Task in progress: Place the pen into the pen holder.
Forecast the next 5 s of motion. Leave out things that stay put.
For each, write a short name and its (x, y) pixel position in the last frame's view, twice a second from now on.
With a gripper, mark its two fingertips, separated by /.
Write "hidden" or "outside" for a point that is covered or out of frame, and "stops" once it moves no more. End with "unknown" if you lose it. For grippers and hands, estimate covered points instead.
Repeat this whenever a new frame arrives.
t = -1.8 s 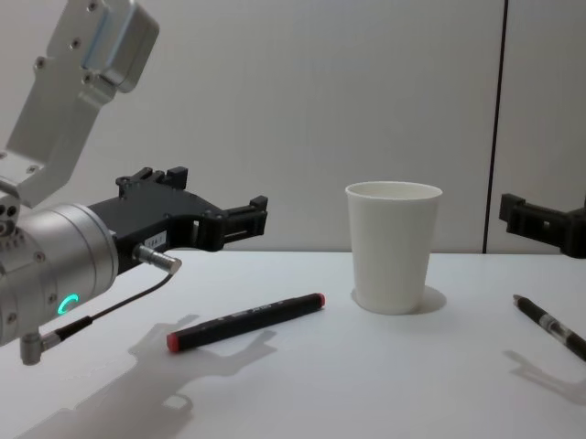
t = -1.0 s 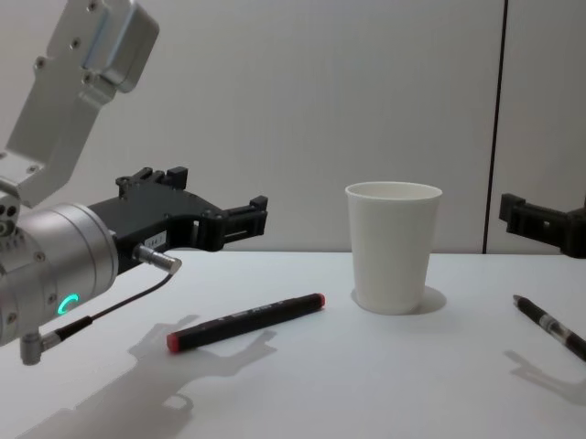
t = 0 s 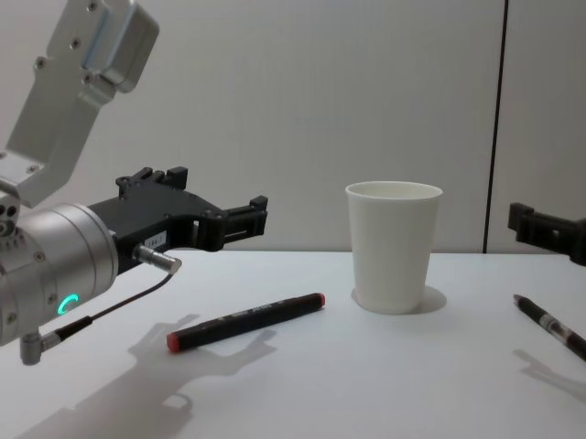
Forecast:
right gripper: (516, 216)/(584, 209) (536, 235)/(584, 228) (549, 259)/(584, 251) (546, 280)/(584, 270) (529, 295)/(584, 284) (513, 310)/(584, 299) (500, 321)/(584, 310) (496, 323)/(581, 312) (500, 323)/(577, 313) (506, 322)/(571, 314) (514, 321)/(565, 315)

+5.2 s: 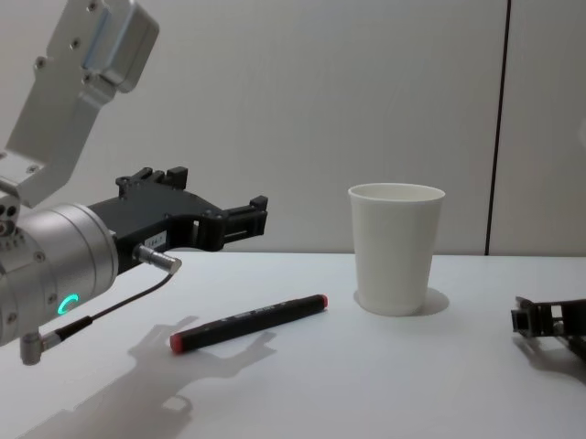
black pen with silver tip: (557, 331) (557, 331) (557, 331) (557, 331) (559, 324) (559, 286) (559, 249) (560, 204) (547, 108) (502, 40) (455, 48)
right gripper: (517, 321)/(563, 316) (525, 320)/(557, 316) (531, 319)/(550, 315) (536, 318)/(548, 315) (538, 310)/(549, 307) (539, 271)/(549, 268) (539, 233)/(550, 229) (539, 185)/(550, 180) (528, 88)/(539, 83) (483, 16)/(494, 11) (436, 24)/(447, 19)

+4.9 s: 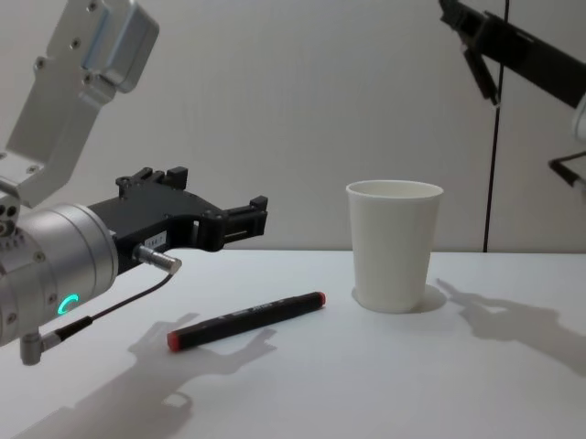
black pen with silver tip: (464, 43) (417, 67) (392, 95) (386, 110) (386, 161) (385, 226) stops
right gripper: (446, 17)/(457, 13) (398, 49)/(409, 44) (375, 82)/(386, 76) (370, 97)/(381, 91) (362, 105)/(383, 102) (350, 103)/(395, 106) (350, 89)/(415, 97) (404, 43)/(470, 64) (439, 37)/(500, 59) (466, 59)/(537, 80) (483, 132)/(562, 138)

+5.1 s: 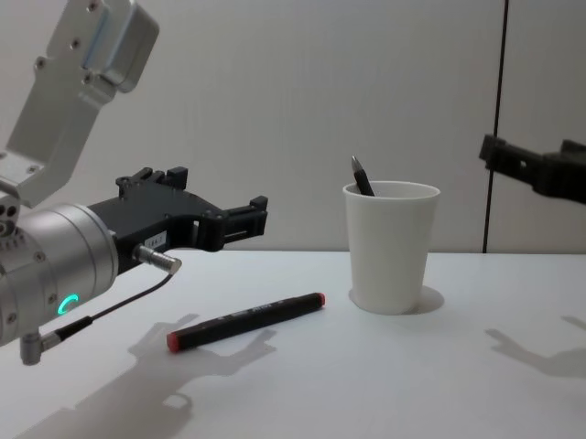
left gripper: (181, 176)/(261, 205) (181, 176)/(261, 205) (182, 177)/(262, 206) (188, 188)/(262, 218) (192, 205)/(259, 237) (191, 239)/(249, 273) (192, 272)/(241, 306) (191, 295)/(235, 329) (192, 306)/(233, 339) (194, 309)/(234, 342) (198, 313)/(231, 340)
right gripper: (486, 147)/(567, 150) (504, 203)/(584, 195) (506, 207)/(584, 200) stops

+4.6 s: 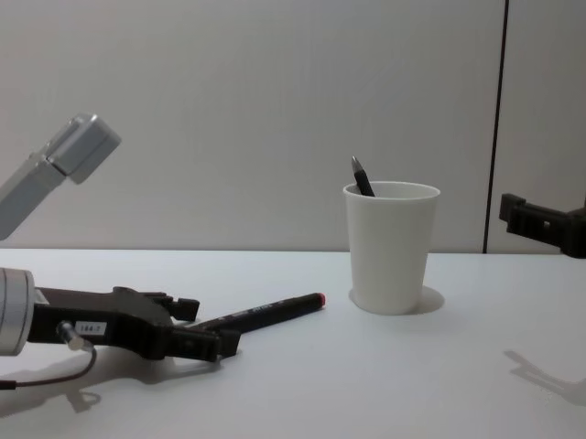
black marker with red ends: (245, 322) (245, 322) (245, 322) (245, 319) (245, 312) (232, 269) (230, 196) (279, 124) (350, 102) (402, 109) (430, 111)
left gripper: (194, 310)/(234, 343) (199, 313)/(230, 339) (204, 316)/(226, 336) (207, 316)/(222, 331) (209, 311)/(219, 323) (199, 272)/(210, 282) (196, 202)/(210, 213) (237, 136)/(254, 149) (301, 120)/(319, 133) (347, 130)/(364, 141) (372, 132)/(390, 143)

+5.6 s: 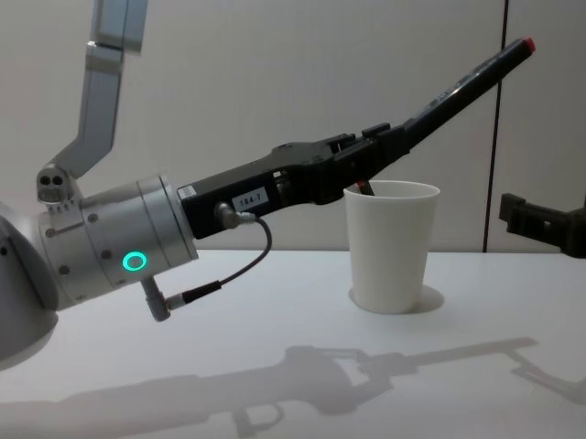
right gripper: (507, 207)/(584, 200) (517, 190)/(584, 199) (533, 157)/(584, 190) (546, 107)/(582, 171) (548, 53)/(569, 145) (544, 18)/(560, 120) (532, 10)/(553, 108) (511, 14)/(540, 107) (494, 18)/(529, 106) (489, 20)/(525, 104) (485, 22)/(521, 102)

